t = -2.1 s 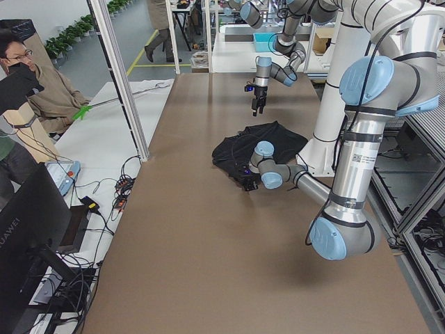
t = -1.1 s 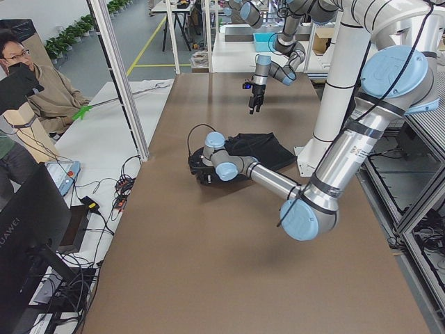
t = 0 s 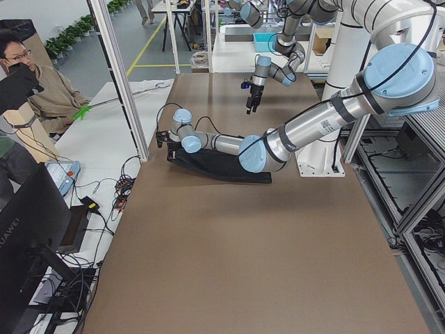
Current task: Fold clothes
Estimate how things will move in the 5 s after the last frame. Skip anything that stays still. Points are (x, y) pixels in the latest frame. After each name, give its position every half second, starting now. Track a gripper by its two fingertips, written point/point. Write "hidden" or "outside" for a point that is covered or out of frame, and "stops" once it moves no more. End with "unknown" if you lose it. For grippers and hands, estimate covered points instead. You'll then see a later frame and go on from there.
black T-shirt: (219, 163) (219, 161) (219, 160) (219, 160) (219, 160) (219, 160) (226, 158) (233, 155) (238, 154) stops
left gripper: (170, 161)/(168, 159) (172, 166)/(170, 162) (174, 171)/(173, 165) (176, 174)/(175, 169) (178, 177)/(177, 173) (180, 180)/(179, 177) (182, 180)/(179, 178) (183, 181)/(179, 179) (184, 181)/(179, 180) stops
right gripper: (248, 114)/(254, 112) (252, 124)/(256, 122) (256, 133)/(258, 131) (260, 138)/(262, 136) (263, 142)/(266, 140) (266, 146)/(269, 145) (270, 143)/(273, 142) (273, 139)/(277, 138) (273, 138)/(277, 137) (268, 141)/(272, 140) (263, 143)/(266, 143)

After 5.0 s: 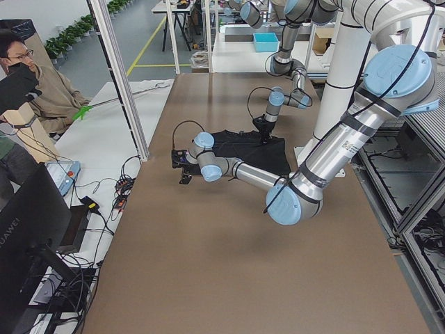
left gripper: (186, 184)/(179, 183) (186, 184)/(179, 184) (186, 184)/(180, 184) (186, 184)/(180, 184) (186, 184)/(180, 183) (186, 184)/(179, 183) (187, 183)/(180, 182) (187, 182)/(180, 181) (188, 181)/(181, 180) (189, 181)/(182, 180) (206, 179)/(200, 178)
right gripper: (263, 143)/(266, 143) (259, 140)/(262, 140) (260, 134)/(264, 133) (262, 129)/(266, 129) (264, 129)/(267, 128) (266, 129)/(269, 128) (270, 132)/(273, 130) (274, 134)/(277, 133) stops

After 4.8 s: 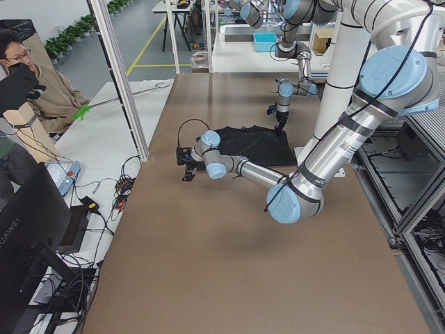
black T-shirt: (246, 148) (245, 148) (245, 149) (244, 150) (244, 150) (243, 149) (241, 149) (238, 149) (236, 148) (230, 148) (224, 149)
left gripper: (189, 181)/(182, 180) (225, 176)/(219, 175) (261, 172)/(256, 170) (292, 168)/(288, 165) (294, 169)/(291, 166) (293, 167)/(291, 165) (285, 160)/(282, 158) (276, 152)/(274, 150) (265, 146)/(263, 144) (241, 145)/(238, 143) (216, 149)/(214, 146)
right gripper: (277, 134)/(280, 133) (277, 133)/(281, 132) (278, 132)/(282, 131) (279, 131)/(282, 131) (279, 131)/(282, 131) (278, 130)/(282, 130) (277, 125)/(280, 124) (275, 120)/(278, 119) (270, 116)/(273, 115) (248, 119)/(251, 118) (226, 122)/(229, 122)

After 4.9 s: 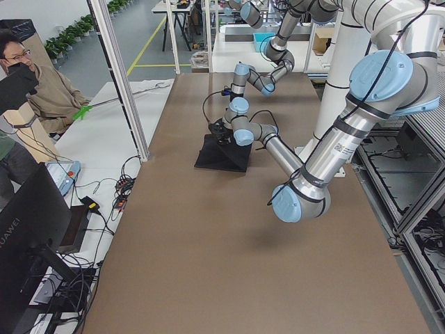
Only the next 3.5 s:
left gripper: (222, 145)/(220, 143) (197, 161)/(195, 157) (194, 162)/(193, 157) (180, 185)/(178, 181) (163, 211)/(160, 209) (151, 267)/(147, 263) (165, 298)/(159, 296) (179, 330)/(171, 329)
right gripper: (231, 121)/(234, 120) (212, 127)/(215, 126) (205, 125)/(211, 124) (204, 113)/(209, 111) (204, 98)/(208, 95) (209, 78)/(213, 76) (213, 67)/(218, 65) (218, 55)/(223, 54)

